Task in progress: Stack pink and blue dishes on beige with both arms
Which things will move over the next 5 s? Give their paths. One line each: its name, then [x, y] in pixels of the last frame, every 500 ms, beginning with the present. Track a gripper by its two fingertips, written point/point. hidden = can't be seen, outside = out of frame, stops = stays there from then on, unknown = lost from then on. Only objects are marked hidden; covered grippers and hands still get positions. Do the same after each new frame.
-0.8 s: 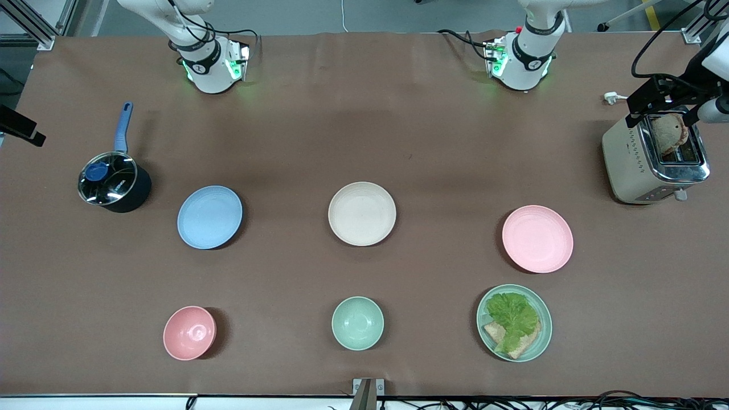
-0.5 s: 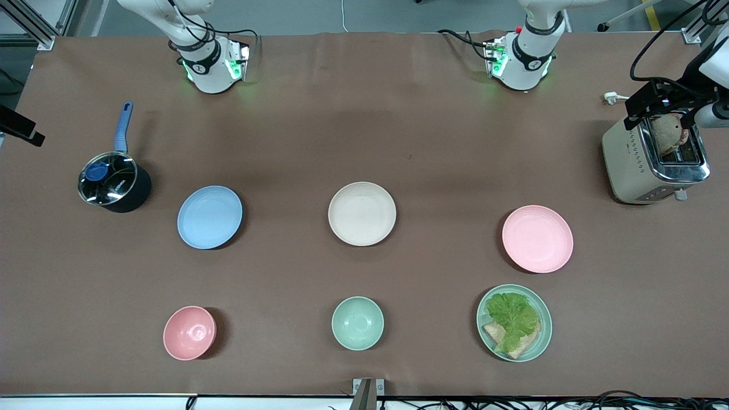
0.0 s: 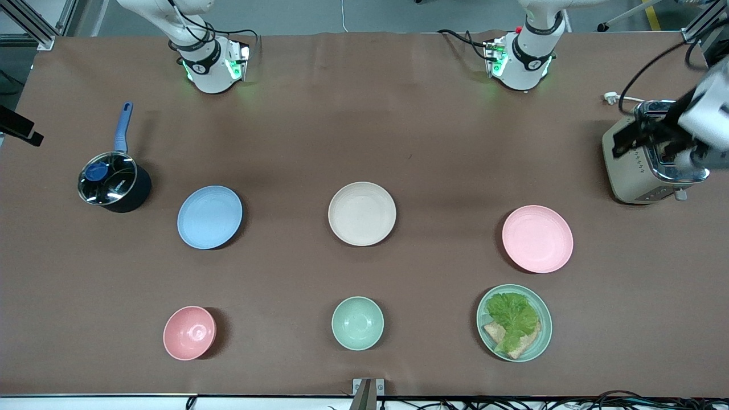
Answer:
blue plate: [210, 218] [210, 218] [210, 218] [210, 218] [210, 218] [210, 218] [215, 217] [200, 215] [203, 212] [217, 209] [237, 207]
pink plate: [538, 238] [538, 238] [538, 238] [538, 238] [538, 238] [538, 238] [535, 240] [514, 239] [468, 229] [410, 214] [364, 204]
robot's left gripper: [617, 153]/[664, 152] [587, 213]/[623, 209] [560, 231]/[591, 228] [568, 231]/[597, 228] [562, 229]/[581, 228] [565, 234]/[577, 233] [565, 238]/[566, 238] [558, 239]/[559, 239] [488, 216]/[489, 216] [403, 199]/[405, 199] [393, 195]/[395, 195]
robot's right gripper: outside/[39, 142] [47, 176]/[87, 178] [120, 216]/[150, 212] [155, 235]/[179, 225] [168, 238]/[188, 228] [177, 234]/[193, 227] [189, 228]/[192, 227] [179, 225]/[180, 224] [149, 219]/[151, 218] [146, 210]/[148, 210] [204, 210]/[206, 210]

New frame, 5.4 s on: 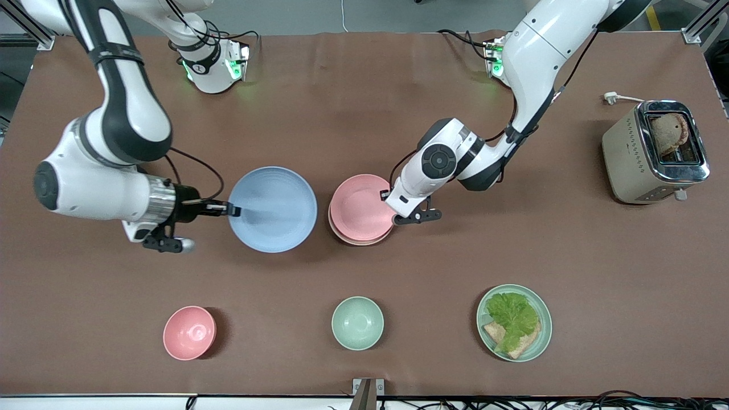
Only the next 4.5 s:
blue plate: [272, 210] [300, 210] [339, 207] [350, 208] [359, 204] stops
robot's left gripper: [393, 200]/[395, 200] [405, 216]/[429, 212] [539, 228]/[582, 221] [632, 199]/[685, 196] [643, 146]/[699, 146] [626, 116]/[678, 116] [624, 118]/[675, 117] [623, 125]/[673, 123] [635, 125]/[685, 122] [635, 125]/[685, 122]
robot's right gripper: [237, 212]/[239, 212] [267, 213]/[269, 213] [306, 209]/[308, 209] [320, 211]/[322, 211] [328, 207]/[330, 207] [329, 206]/[335, 206] [314, 212]/[339, 211] [256, 218]/[287, 215] [122, 195]/[161, 199] [6, 160]/[52, 168]

